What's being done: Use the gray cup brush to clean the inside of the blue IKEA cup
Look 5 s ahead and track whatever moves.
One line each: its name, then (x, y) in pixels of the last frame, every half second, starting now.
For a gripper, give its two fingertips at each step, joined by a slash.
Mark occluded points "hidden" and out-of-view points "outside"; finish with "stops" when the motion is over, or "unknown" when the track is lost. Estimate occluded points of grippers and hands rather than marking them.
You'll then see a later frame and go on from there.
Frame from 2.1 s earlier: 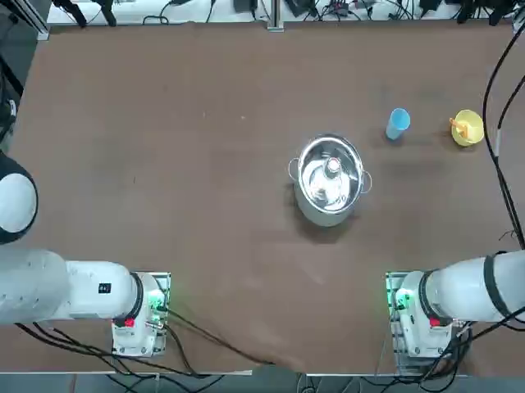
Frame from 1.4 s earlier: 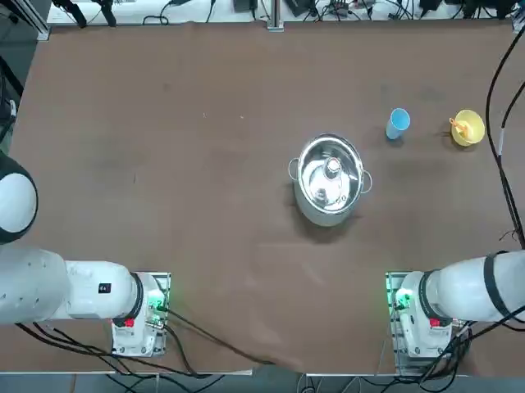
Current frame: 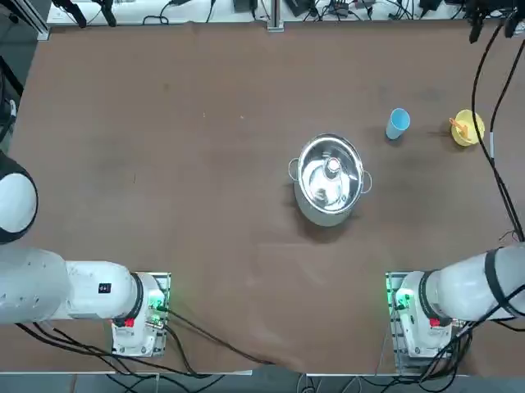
right gripper: (472, 42)/(508, 37) (459, 75)/(491, 71) (447, 100)/(475, 95) (442, 109)/(467, 104) (441, 116)/(464, 110) (441, 121)/(463, 114) (444, 124)/(464, 117) (446, 124)/(463, 119) (448, 125)/(462, 120) stops

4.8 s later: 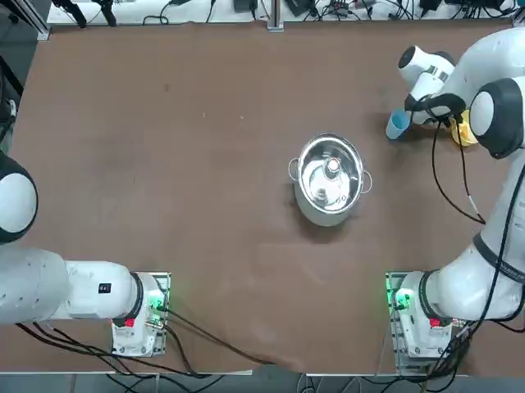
orange cup brush: (460, 128) (461, 128) (464, 120) (467, 102) (465, 88) (428, 88) (407, 99) (403, 112) (408, 116) (405, 115) (399, 114)
right gripper: (448, 127)/(461, 122) (451, 126)/(458, 124) (454, 115)/(460, 113) (462, 95)/(468, 93) (462, 78)/(469, 77) (428, 76)/(436, 77) (407, 88)/(415, 89) (403, 100)/(411, 102) (407, 107)/(414, 108) (405, 105)/(411, 106) (399, 104)/(406, 104)

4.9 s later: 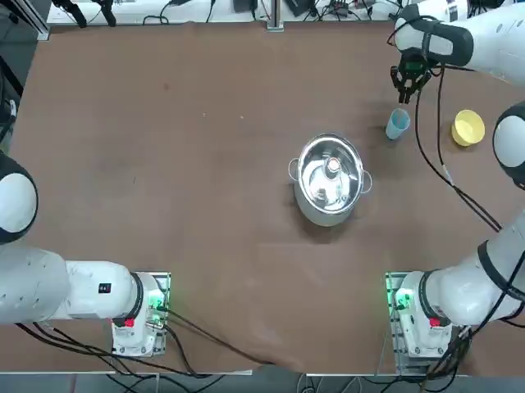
right gripper: (400, 103)/(407, 104) (395, 105)/(402, 106) (399, 111)/(406, 112) (405, 113)/(411, 114) (405, 109)/(411, 109) (401, 108)/(408, 109) (398, 110)/(404, 111) (396, 112)/(403, 113) (401, 110)/(407, 110) (401, 105)/(407, 105) (393, 103)/(400, 104)

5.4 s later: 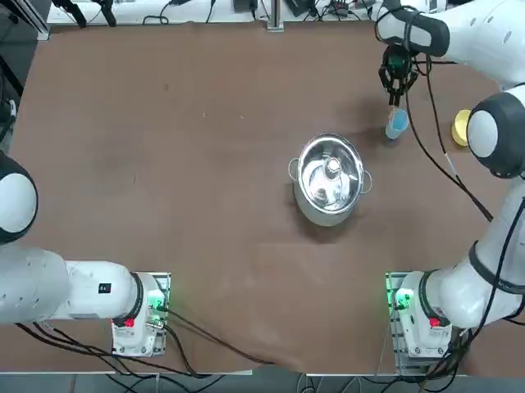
orange cup brush: (392, 116) (397, 122) (404, 121) (401, 118) (395, 115) (399, 108) (418, 102) (451, 97) (468, 99) (473, 106) (474, 112)
right gripper: (390, 105)/(397, 106) (395, 111)/(402, 112) (402, 111)/(409, 112) (398, 107)/(405, 108) (393, 102)/(400, 103) (396, 94)/(403, 95) (414, 89)/(422, 90) (445, 85)/(452, 84) (461, 88)/(468, 87) (466, 97)/(473, 94) (468, 105)/(474, 103)

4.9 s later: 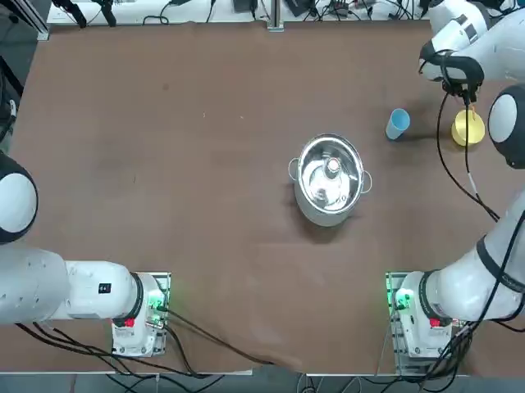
orange cup brush: (473, 111) (474, 115) (474, 119) (472, 121) (470, 124) (465, 127) (462, 128) stops
right gripper: (468, 104)/(474, 102) (468, 108)/(475, 106) (468, 112)/(476, 109) (467, 115)/(474, 112) (464, 118)/(476, 114) (453, 119)/(472, 111) (442, 117)/(467, 106) (433, 104)/(459, 95) (428, 85)/(454, 78) (426, 59)/(452, 54) (433, 40)/(460, 37)

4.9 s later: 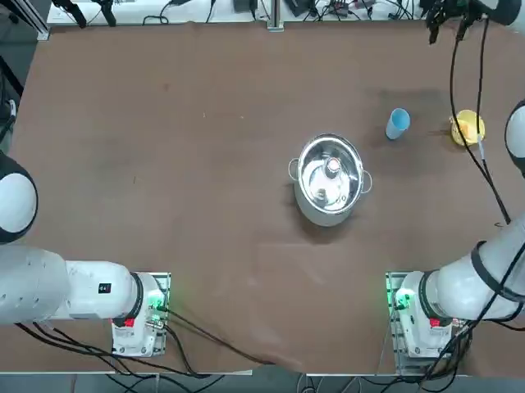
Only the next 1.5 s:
right gripper: (431, 43)/(459, 40) (436, 29)/(465, 28) (448, 21)/(480, 23) (457, 17)/(490, 19)

